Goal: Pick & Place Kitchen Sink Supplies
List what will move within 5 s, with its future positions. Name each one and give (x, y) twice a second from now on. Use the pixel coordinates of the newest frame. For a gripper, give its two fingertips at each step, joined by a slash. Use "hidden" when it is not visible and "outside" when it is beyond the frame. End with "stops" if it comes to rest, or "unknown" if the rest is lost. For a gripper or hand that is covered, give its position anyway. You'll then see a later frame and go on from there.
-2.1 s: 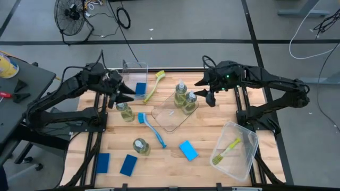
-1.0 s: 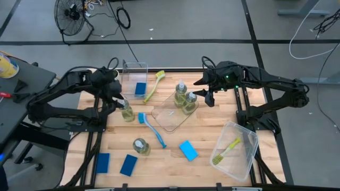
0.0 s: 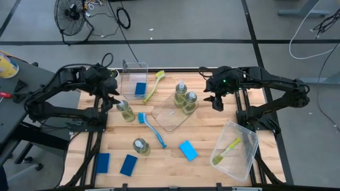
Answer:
clear soap dispenser bottle: (126, 111) (126, 111) (126, 111) (126, 111) (126, 111) (126, 111) (126, 111) (128, 109) (135, 104) (146, 100) (156, 100)
robot's left gripper: (120, 95)/(121, 103) (118, 94)/(120, 102) (118, 95)/(120, 104) (121, 96)/(123, 106) (122, 100)/(123, 110) (122, 101)/(123, 109) (122, 103)/(123, 106) (122, 101)/(123, 105) (125, 92)/(126, 97) (140, 89)/(139, 94) (155, 87)/(154, 91)
robot's right gripper: (204, 100)/(204, 93) (203, 99)/(204, 91) (203, 99)/(203, 91) (203, 99)/(203, 91) (203, 97)/(204, 89) (202, 97)/(203, 89) (201, 96)/(202, 88) (200, 96)/(201, 87) stops

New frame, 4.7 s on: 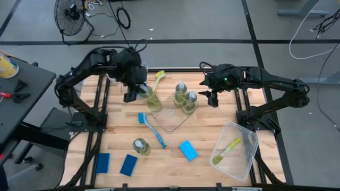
clear soap dispenser bottle: (151, 99) (159, 101) (167, 103) (169, 104) (172, 104) stops
robot's left gripper: (146, 88)/(145, 92) (159, 88)/(158, 93) (168, 92)/(167, 96) (171, 94)/(170, 98) (170, 90)/(169, 97) (155, 90)/(153, 98) (147, 99)/(144, 106) (145, 106)/(142, 112) (143, 104)/(139, 111) (136, 119)/(131, 126) (137, 132)/(129, 140)
robot's right gripper: (199, 93)/(200, 85) (199, 93)/(200, 85) (199, 91)/(201, 83) (199, 91)/(201, 83) (199, 91)/(201, 83) (199, 91)/(200, 83) (199, 92)/(200, 83) (200, 96)/(201, 88) (198, 91)/(200, 83) (200, 104)/(200, 96) (200, 106)/(201, 99)

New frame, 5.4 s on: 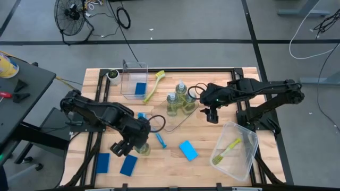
clear soap dispenser bottle: (142, 147) (142, 147) (142, 147) (142, 147) (143, 146) (149, 139) (158, 124) (167, 112) (168, 115) (169, 118) (169, 119)
robot's left gripper: (141, 140)/(132, 150) (145, 140)/(137, 149) (141, 141)/(136, 148) (141, 143)/(138, 148) (141, 143)/(138, 147) (145, 135)/(142, 139) (152, 117)/(150, 122) (166, 102)/(164, 107) (173, 110)/(171, 114) (173, 112)/(171, 117) (175, 114)/(172, 119)
robot's right gripper: (201, 111)/(201, 103) (201, 117)/(201, 108) (200, 119)/(200, 110) (199, 119)/(199, 110) (198, 118)/(198, 109) (195, 118)/(195, 109) stops

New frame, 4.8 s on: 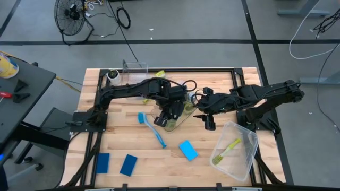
robot's left gripper: (174, 115)/(172, 118) (174, 115)/(171, 120) (161, 111)/(160, 117) (147, 104)/(147, 108) (146, 113)/(146, 116) (138, 113)/(138, 116) (141, 114)/(141, 117) (145, 114)/(145, 117) stops
robot's right gripper: (194, 116)/(194, 107) (194, 117)/(194, 108) (194, 117)/(194, 108) (196, 118)/(196, 109) (198, 118)/(198, 109) (203, 121)/(202, 112) (203, 122)/(202, 113) (200, 127)/(199, 118) (201, 134)/(198, 126) (194, 139)/(190, 131) (189, 145)/(185, 138)

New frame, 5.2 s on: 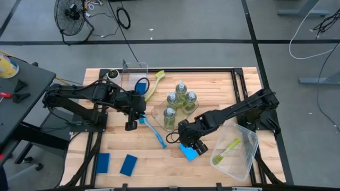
light blue sponge: (189, 151) (189, 151) (189, 151) (189, 151) (189, 151) (189, 151) (188, 150) (188, 144) (186, 118) (183, 85) (178, 75)
robot's left gripper: (145, 115)/(145, 118) (145, 115)/(145, 118) (145, 115)/(145, 118) (145, 115)/(145, 118) (145, 115)/(145, 118) (145, 115)/(145, 118) (145, 115)/(145, 118) (147, 114)/(147, 117) (158, 107)/(158, 110) (163, 81)/(164, 84) (161, 63)/(163, 72)
robot's right gripper: (189, 147)/(184, 140) (186, 152)/(181, 145) (189, 151)/(185, 144) (187, 146)/(183, 140) (187, 148)/(183, 142) (186, 146)/(185, 144) (185, 144)/(185, 144) (187, 138)/(187, 138) (189, 111)/(189, 111) (195, 74)/(195, 74) (197, 56)/(197, 56)

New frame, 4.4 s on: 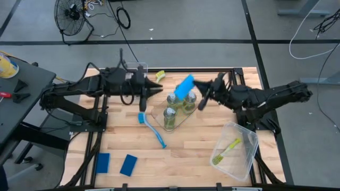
light blue sponge: (184, 88) (179, 77) (174, 67) (171, 63) (168, 61) (162, 57) (156, 54) (144, 58) (136, 65) (140, 70) (143, 75)
robot's left gripper: (163, 86)/(163, 90) (161, 65)/(163, 72) (162, 61)/(166, 73) (166, 62)/(170, 72) (168, 65)/(169, 67) (168, 65)/(168, 65) (160, 53)/(160, 54) (140, 58)/(141, 58) (132, 64)/(133, 65) (132, 70)/(133, 71) (130, 72)/(135, 77)
robot's right gripper: (193, 82)/(193, 82) (199, 57)/(199, 57) (186, 57)/(186, 57) (180, 60)/(180, 60) (180, 60)/(180, 60) (178, 61)/(181, 59) (176, 62)/(184, 56) (174, 67)/(182, 60) (174, 68)/(181, 61) (173, 69)/(180, 63) (173, 72)/(179, 65)

